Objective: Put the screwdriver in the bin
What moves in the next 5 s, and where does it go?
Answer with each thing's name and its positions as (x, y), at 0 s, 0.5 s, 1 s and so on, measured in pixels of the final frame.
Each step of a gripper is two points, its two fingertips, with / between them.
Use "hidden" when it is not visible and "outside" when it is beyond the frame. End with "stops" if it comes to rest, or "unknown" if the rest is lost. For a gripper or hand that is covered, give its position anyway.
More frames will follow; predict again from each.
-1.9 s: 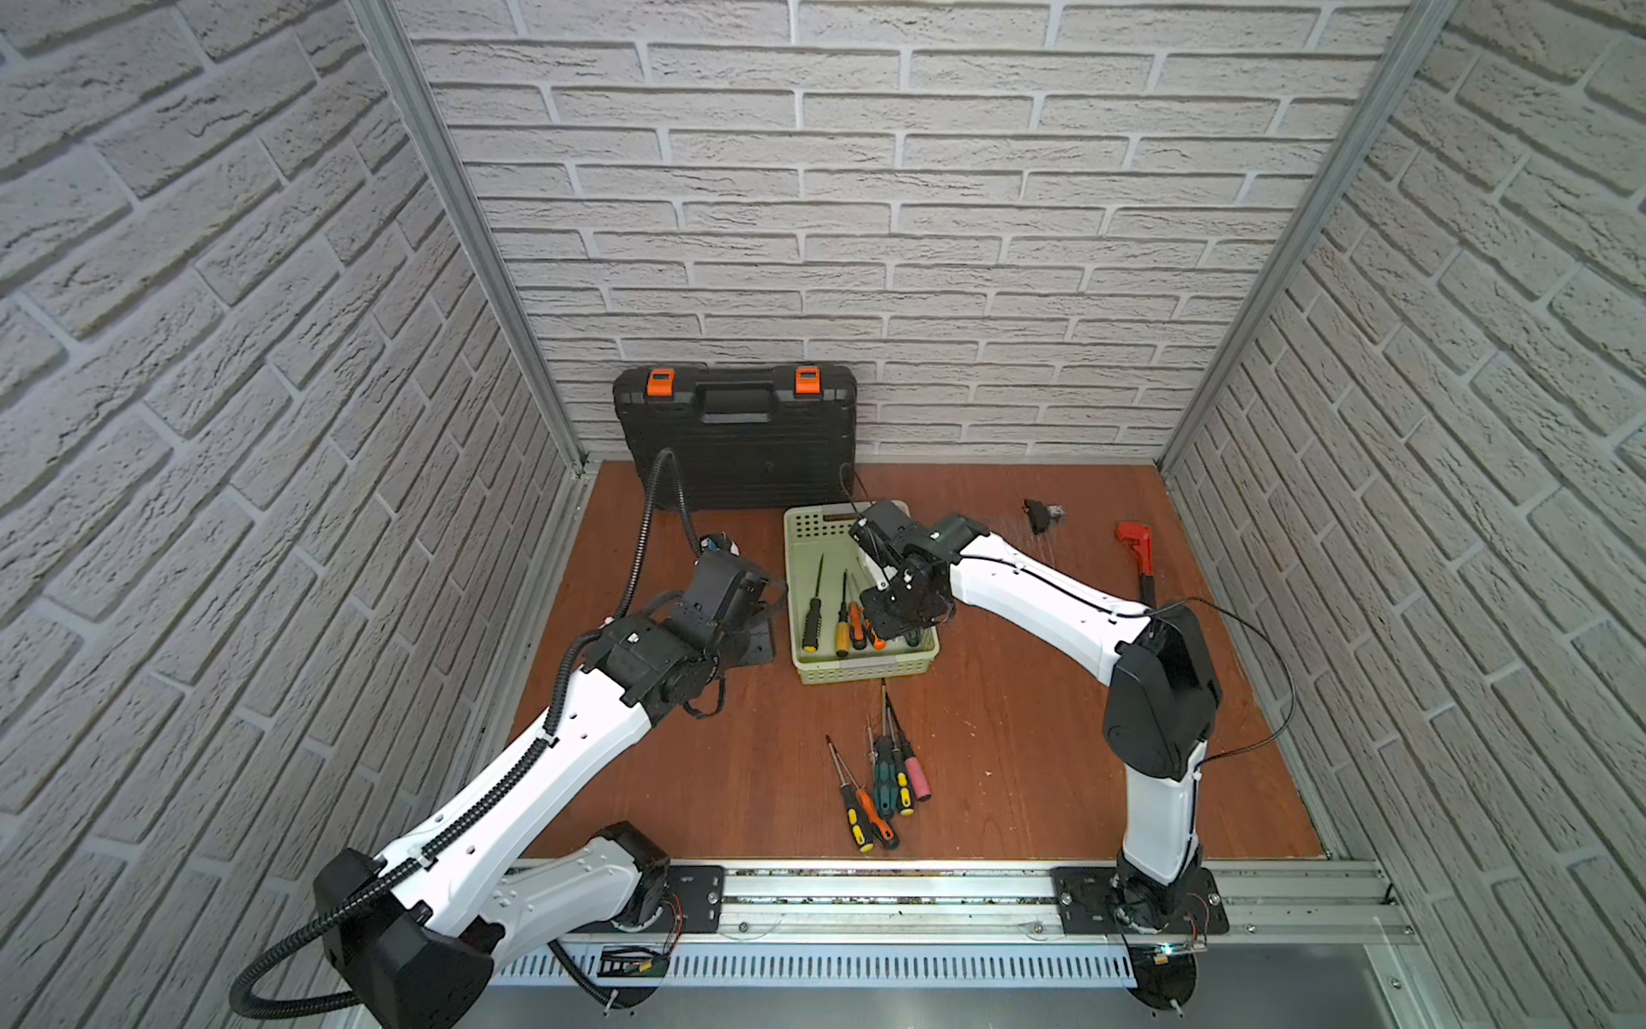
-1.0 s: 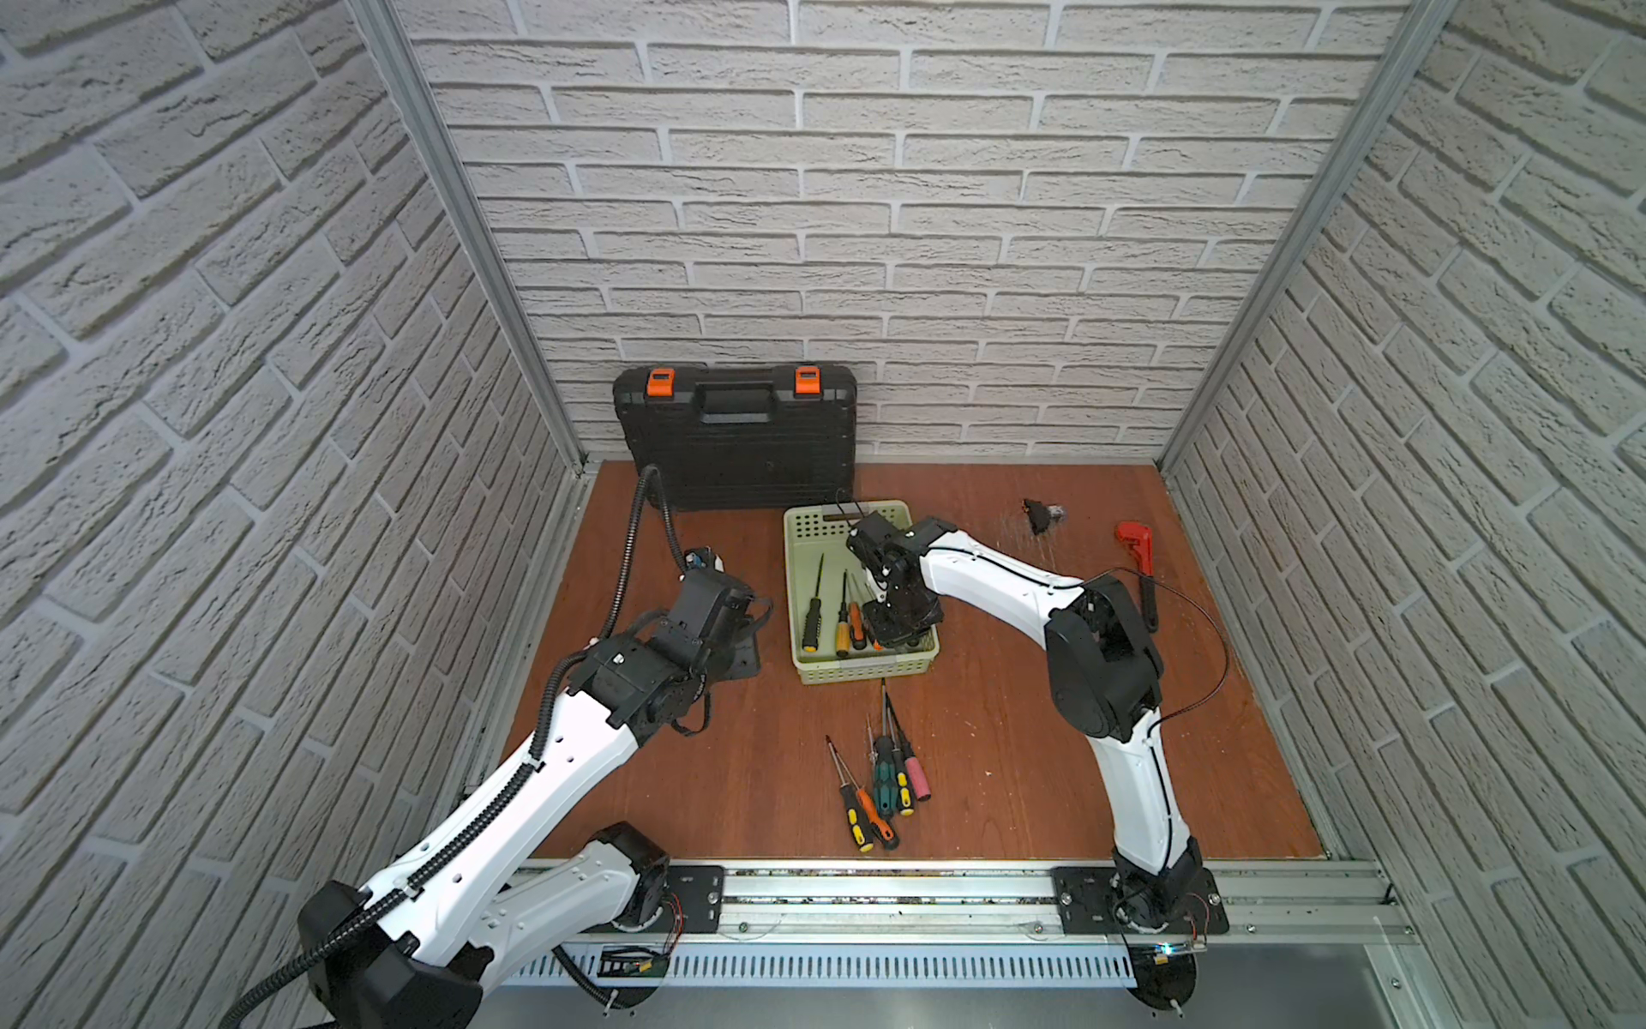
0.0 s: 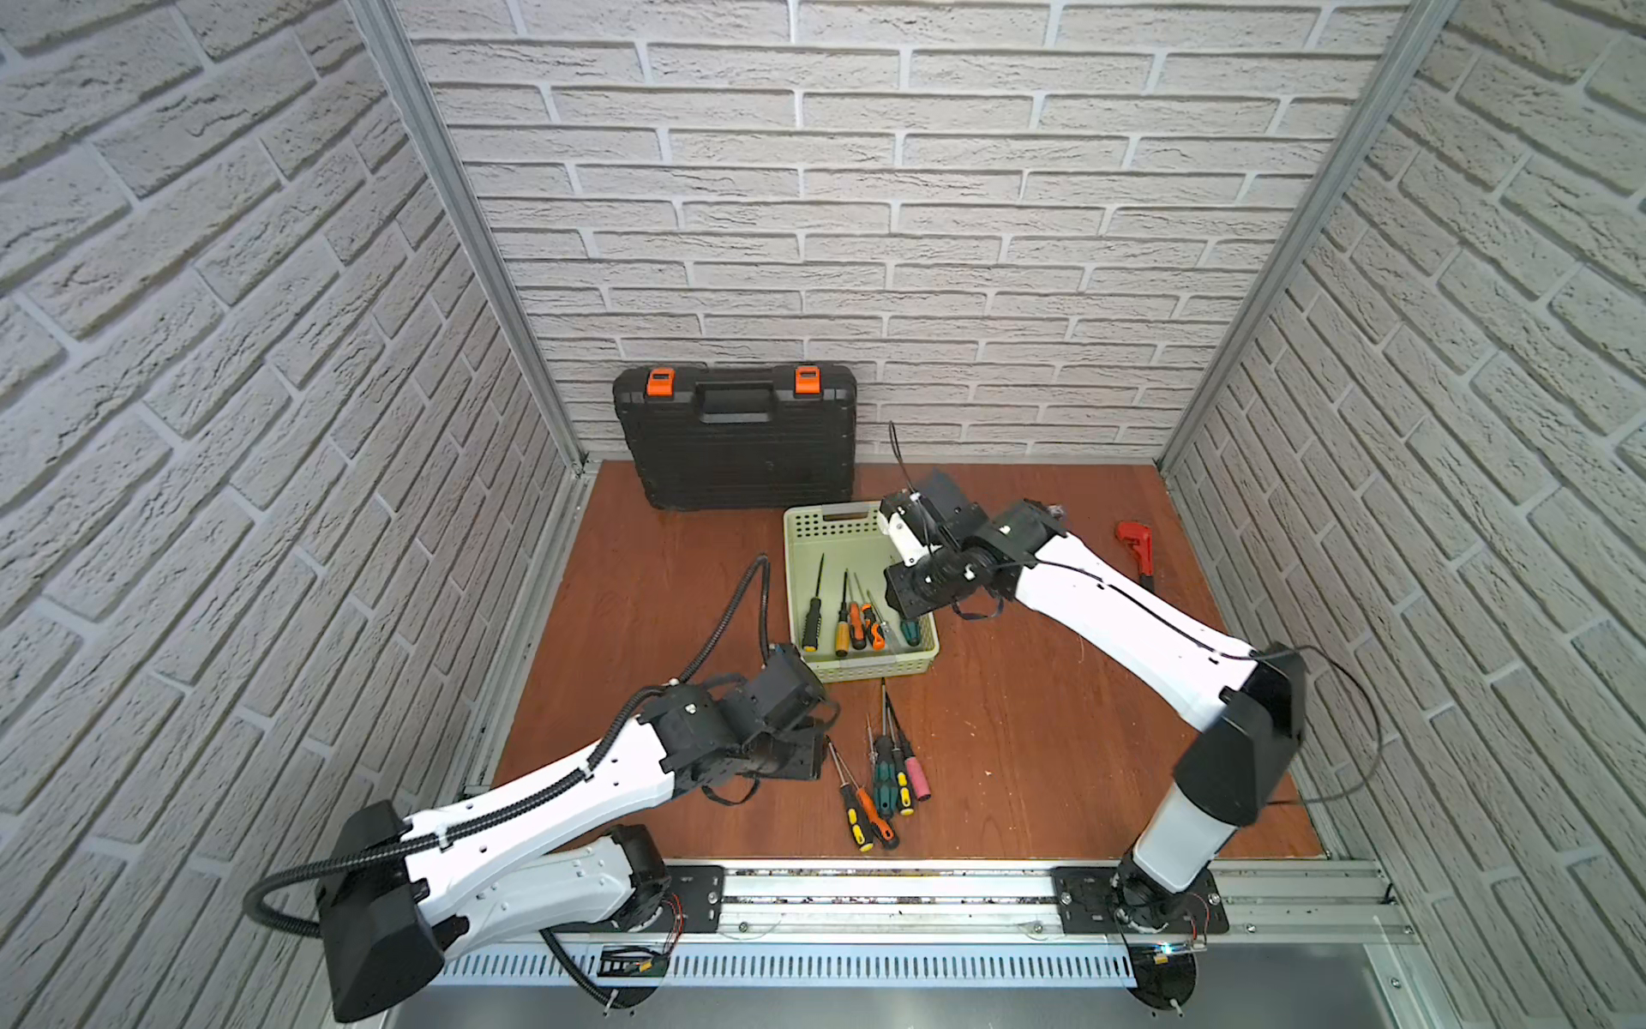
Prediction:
large yellow and black screwdriver: (849, 800) (849, 800) (849, 800) (849, 800) hidden hidden hidden (826, 620) stops
robot's left gripper: (788, 754)/(824, 751) (836, 818)/(873, 815) (841, 825)/(874, 821) (840, 826)/(868, 822) (832, 832)/(859, 829) (829, 830)/(846, 828) (787, 801)/(805, 797) (810, 637)/(827, 634) (823, 616)/(838, 615) (827, 639)/(841, 638) (825, 636)/(845, 634)
robot's right gripper: (888, 601)/(908, 593) (899, 646)/(920, 637) (902, 647)/(922, 638) (900, 645)/(919, 636) (892, 646)/(911, 638) (892, 651)/(911, 644) (893, 648)/(911, 641) (891, 640)/(909, 633) (911, 647)/(932, 639) (913, 664)/(933, 656) (910, 671)/(929, 663)

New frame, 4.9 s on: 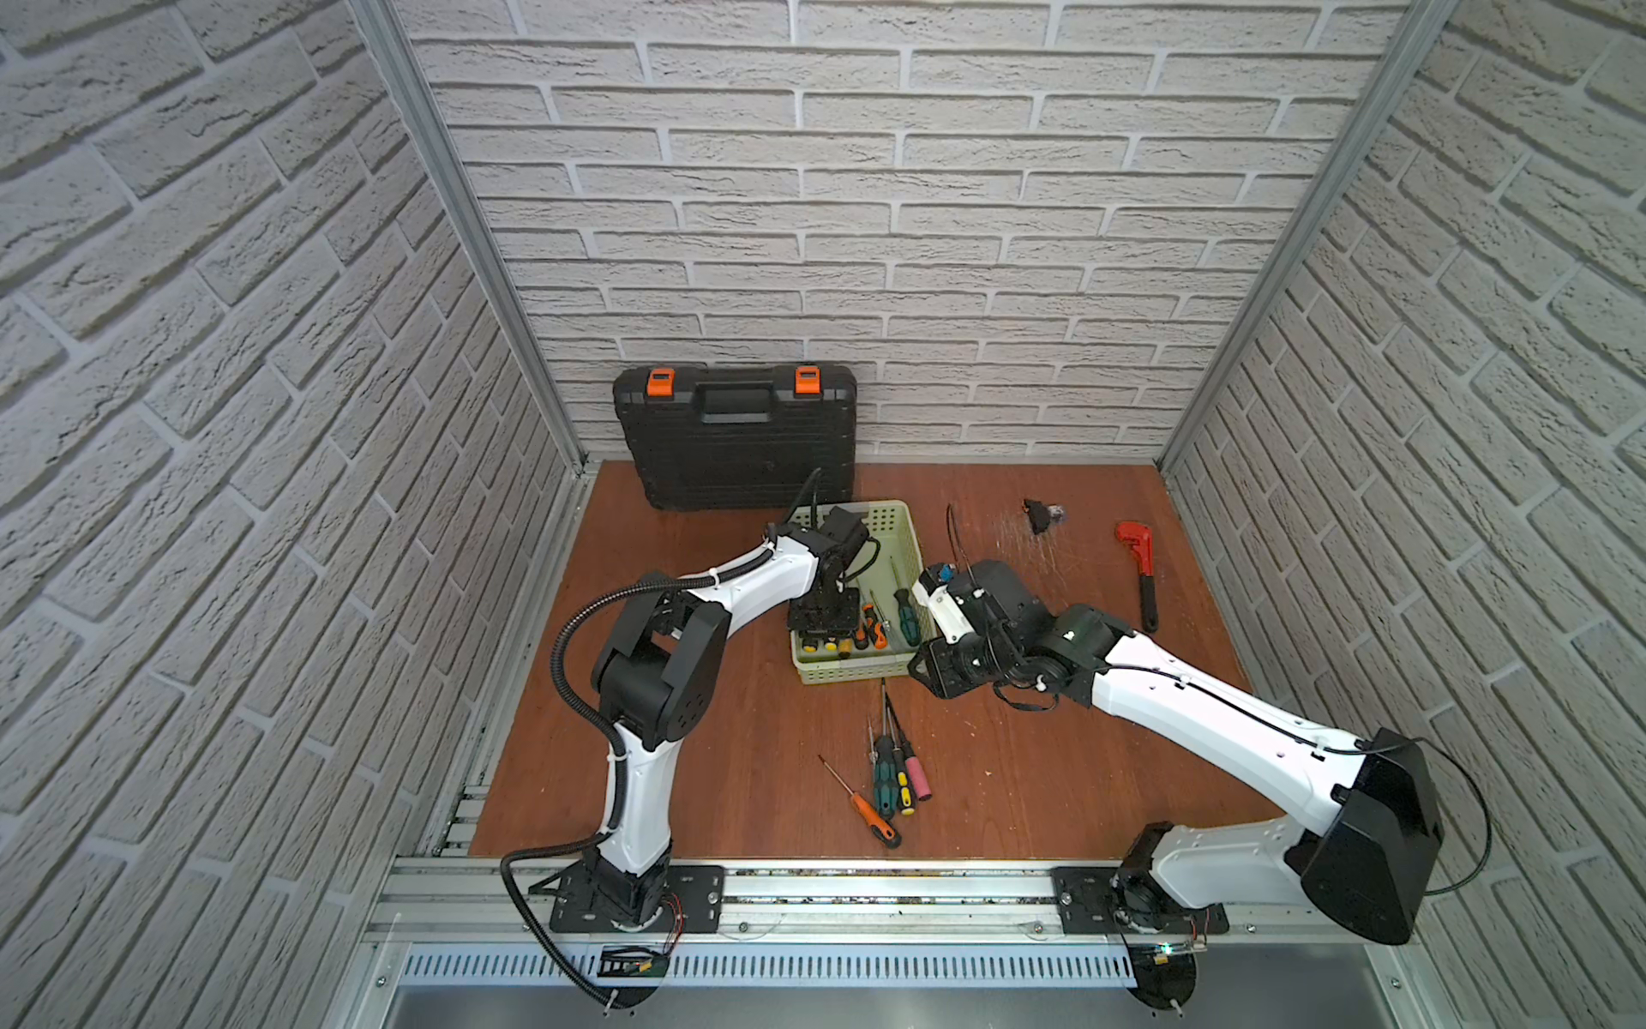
pink-handled screwdriver: (908, 754) (908, 754) (908, 754) (908, 754) (909, 754) (912, 754) (931, 751) (975, 759) (917, 656) (887, 619) (888, 613)
robot's left gripper: (825, 638)/(844, 636) (820, 597)/(847, 593) (791, 665)/(821, 661) (773, 682)/(805, 676) (768, 687)/(800, 680) (763, 688)/(795, 681) (743, 684)/(777, 676) (736, 670)/(769, 660) (737, 670)/(770, 660) (727, 673)/(760, 663) (720, 674)/(753, 663)
robot's right gripper: (910, 670)/(930, 662) (913, 688)/(933, 680) (911, 766)/(932, 756) (907, 769)/(928, 761) (905, 766)/(925, 758) (905, 762)/(919, 756) (930, 755)/(940, 750) (971, 760)/(982, 755) (921, 670)/(932, 666) (875, 617)/(885, 614) (885, 623)/(894, 620)

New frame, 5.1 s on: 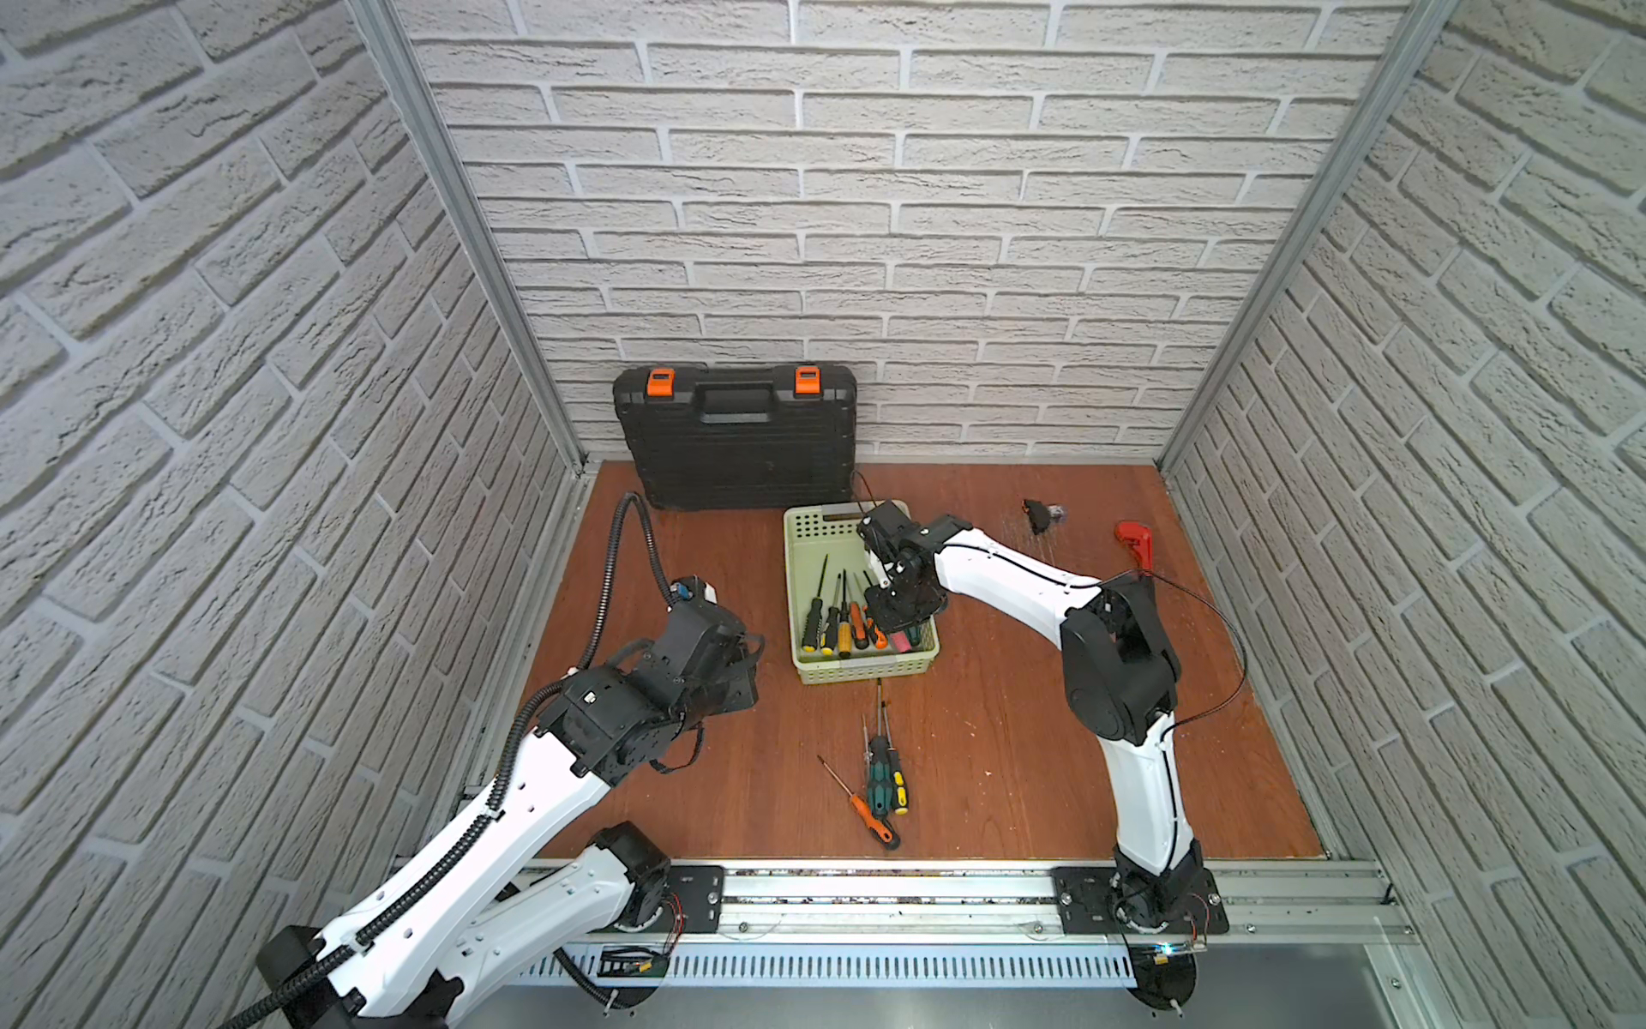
orange and black screwdriver: (862, 803) (862, 803) (862, 803) (862, 803) hidden hidden hidden hidden hidden hidden (818, 617)
robot's left gripper: (719, 674)/(752, 663) (720, 680)/(756, 669) (750, 714)/(781, 704) (817, 817)/(853, 811) (858, 839)/(894, 833) (854, 841)/(887, 834) (841, 835)/(859, 831) (814, 828)/(831, 826) (793, 751)/(811, 749) (819, 621)/(835, 622) (820, 623)/(834, 623)
robot's right gripper: (886, 625)/(895, 622) (884, 626)/(898, 621) (880, 613)/(897, 607) (894, 628)/(912, 619) (917, 656)/(936, 647) (908, 656)/(927, 648) (906, 659)/(923, 651) (902, 661)/(919, 654) (900, 662)/(917, 656) (900, 651)/(917, 645) (920, 671)/(938, 665)

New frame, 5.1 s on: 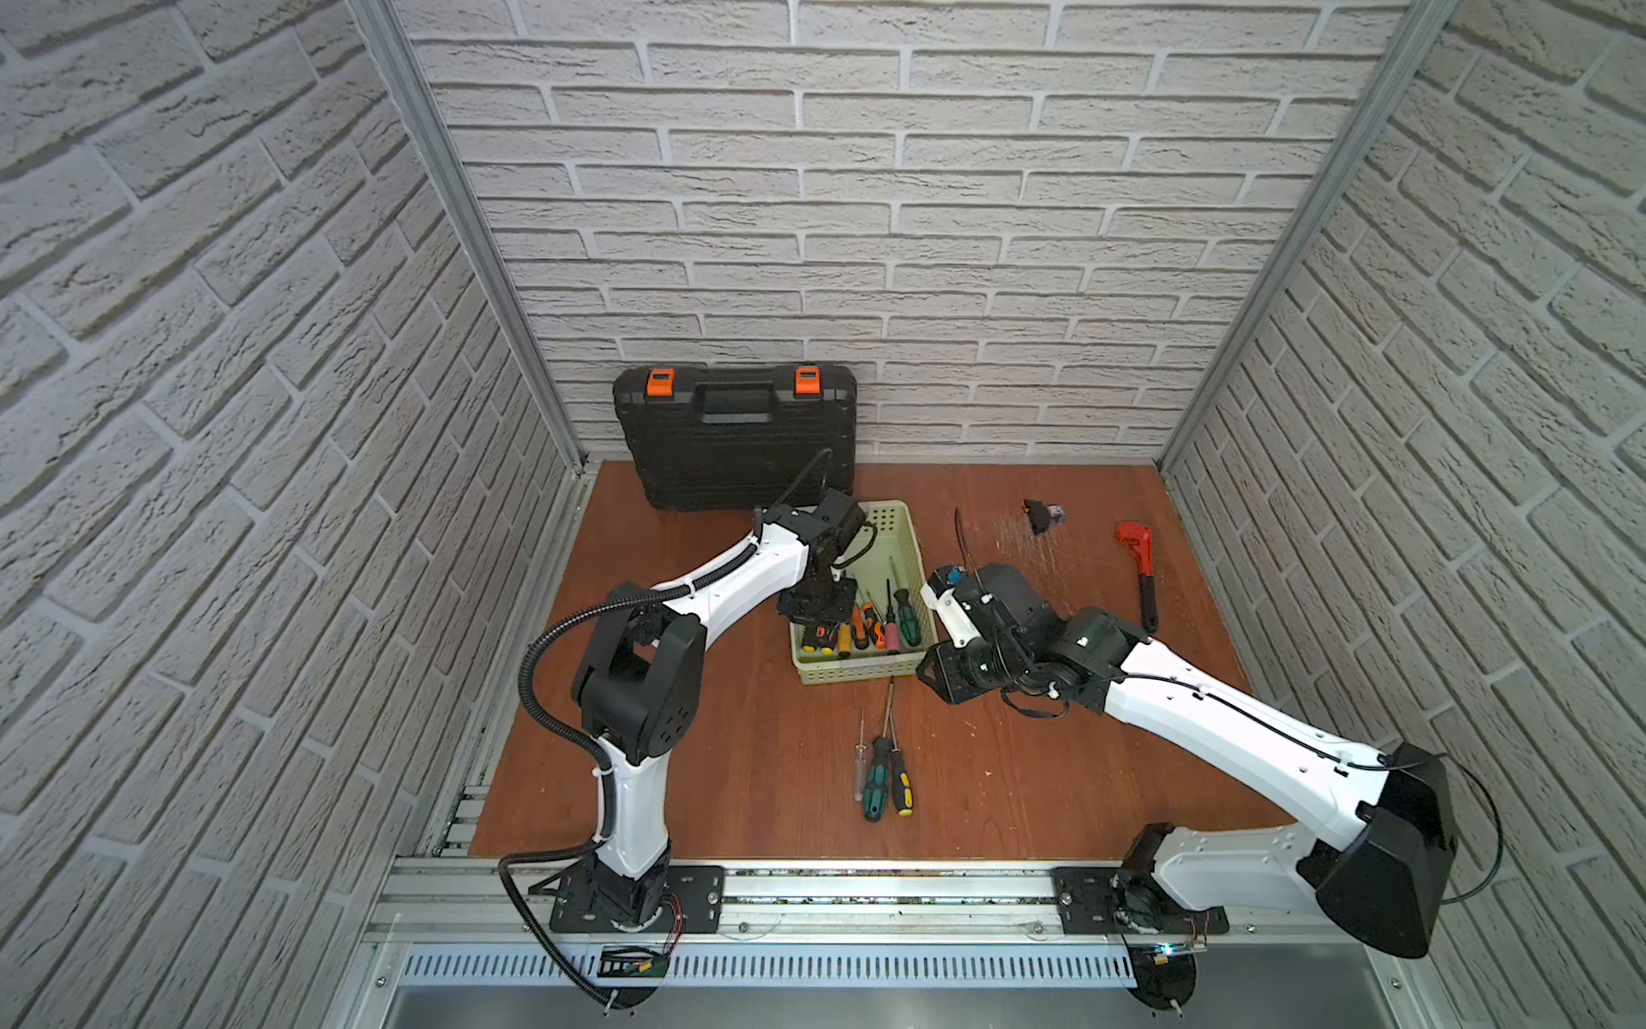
slim yellow and black screwdriver: (898, 769) (898, 769) (898, 769) (898, 769) (898, 769) (898, 769) (902, 769) (924, 765) (946, 762) (939, 702) (903, 639)
robot's left gripper: (820, 624)/(834, 625) (818, 636)/(832, 636) (815, 620)/(840, 619) (815, 642)/(841, 639) (807, 739)/(836, 737) (804, 734)/(833, 730) (798, 731)/(828, 726) (794, 727)/(824, 722) (791, 704)/(821, 699) (786, 687)/(817, 682) (766, 686)/(797, 678)
robot's right gripper: (918, 674)/(935, 668) (913, 673)/(930, 667) (907, 676)/(924, 670) (910, 707)/(930, 699) (907, 779)/(931, 770) (892, 782)/(916, 775) (892, 780)/(915, 773) (902, 780)/(914, 776) (939, 777)/(953, 772) (938, 723)/(952, 718) (878, 619)/(890, 615)

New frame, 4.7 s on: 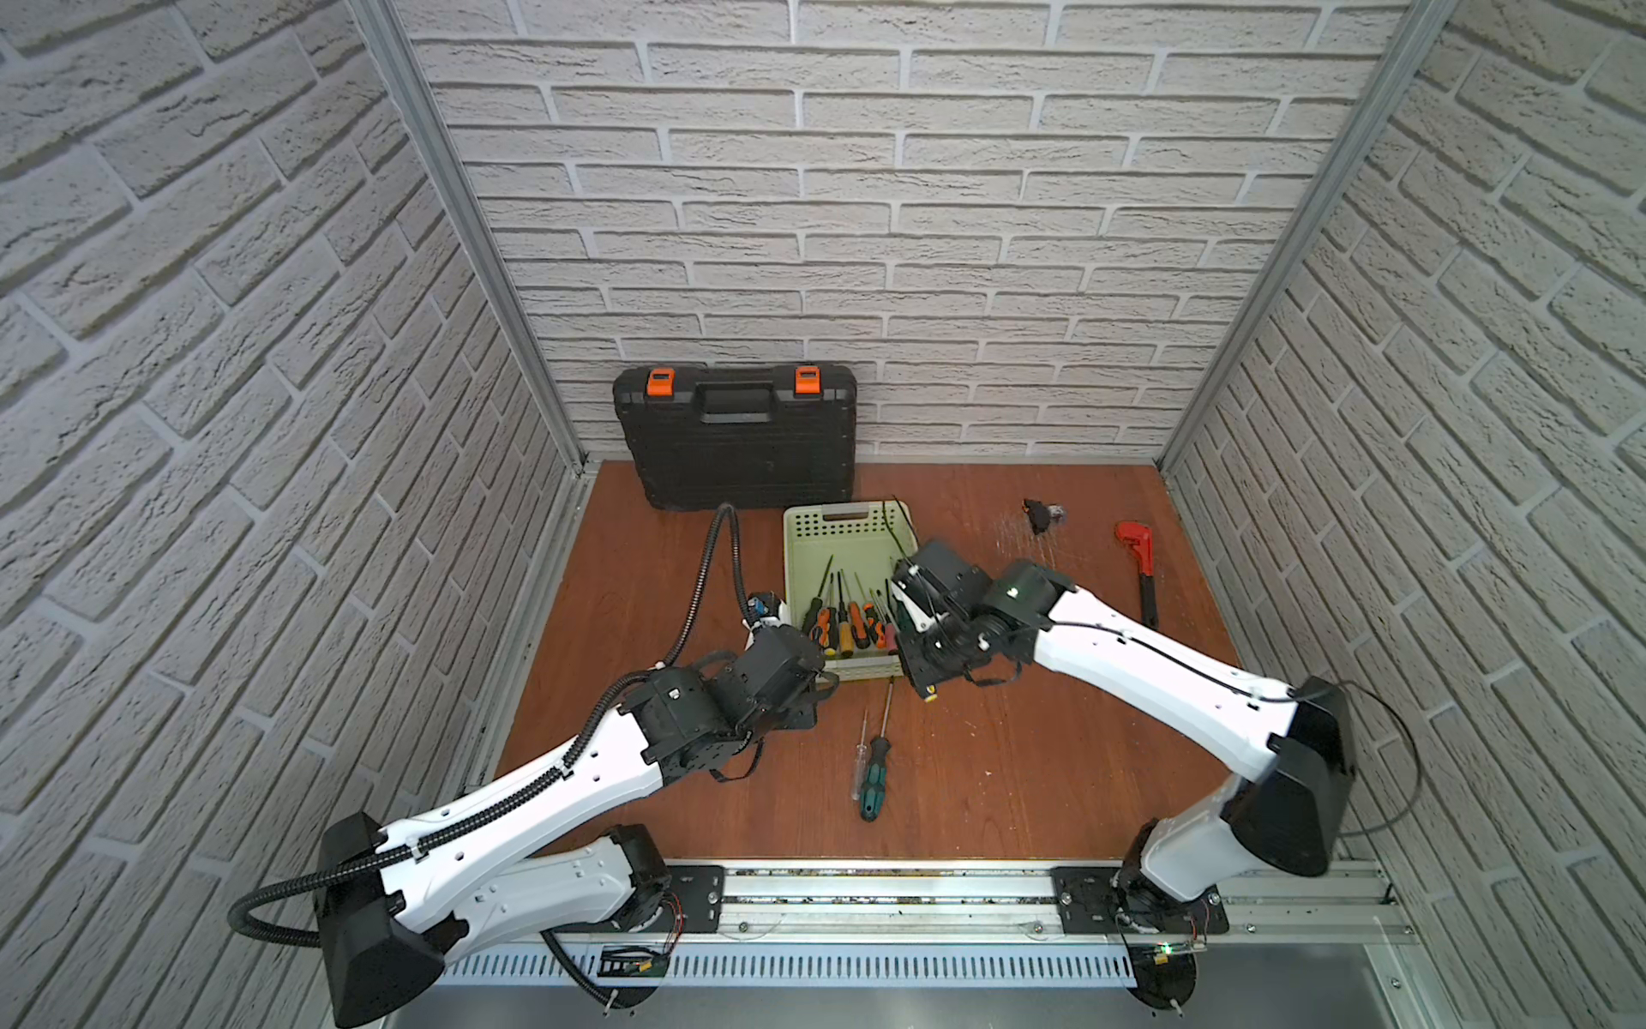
slim yellow and black screwdriver: (916, 653) (894, 629) (878, 610) (880, 610) (880, 611) (873, 611) (865, 613) stops
robot's left gripper: (780, 686)/(811, 680) (754, 688)/(785, 679) (741, 685)/(772, 673) (738, 690)/(771, 679) (742, 693)/(775, 681) (746, 692)/(779, 681) (752, 697)/(785, 686) (775, 724)/(809, 717) (823, 767)/(855, 768) (833, 767)/(864, 769) (839, 769)/(864, 770)
robot's right gripper: (907, 666)/(920, 662) (878, 613)/(890, 611) (881, 624)/(893, 621) (880, 630)/(894, 627) (878, 630)/(894, 626) (866, 632)/(881, 631) (861, 634)/(875, 633) (863, 614)/(876, 613) (903, 628)/(918, 626) (914, 641)/(928, 639) (922, 652)/(937, 649)

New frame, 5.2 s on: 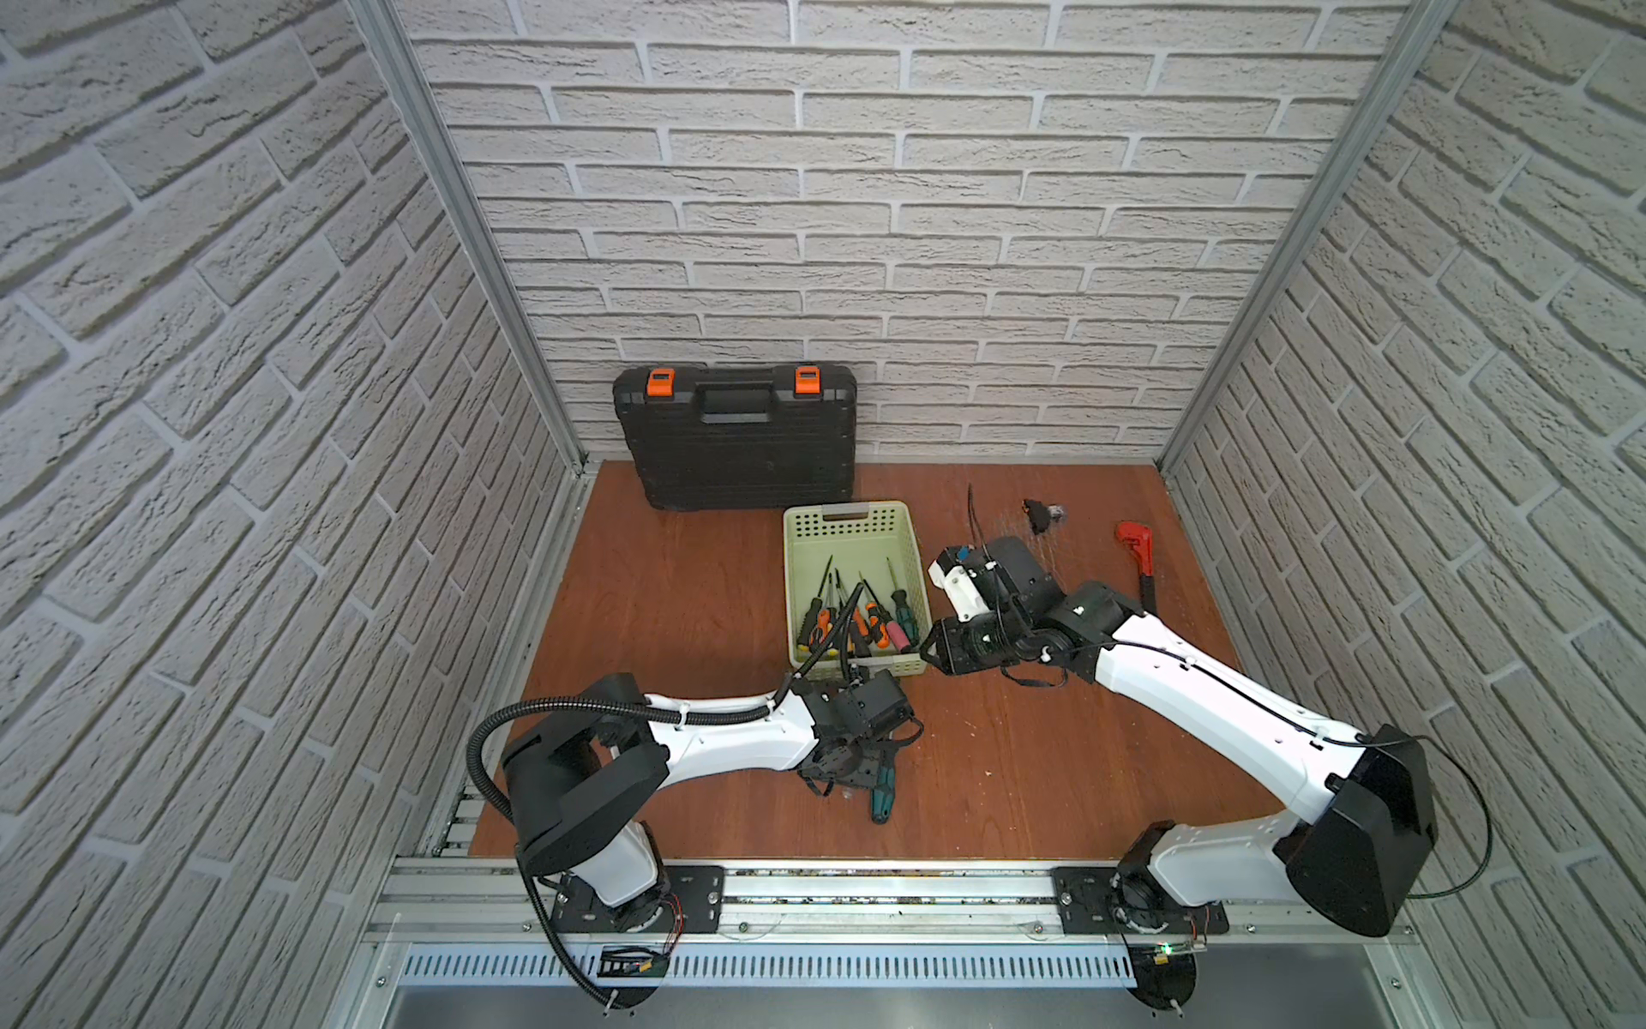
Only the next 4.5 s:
small clear-handled screwdriver: hidden hidden (828, 746) (844, 651) hidden hidden hidden (846, 620) stops
robot's left gripper: (843, 769)/(863, 770) (852, 774)/(860, 774) (830, 781)/(838, 781) (840, 641)/(848, 640) (839, 634)/(846, 633) (844, 641)/(851, 640) (838, 634)/(860, 630) (822, 653)/(848, 652) (757, 681)/(791, 676) (736, 684)/(770, 679)
robot's right gripper: (922, 652)/(937, 650) (923, 657)/(937, 655) (924, 651)/(939, 648) (919, 628)/(934, 625) (919, 637)/(934, 634) (915, 645)/(930, 641) (916, 646)/(931, 643) (927, 695)/(948, 691) (890, 762)/(928, 753) (864, 779)/(902, 769)

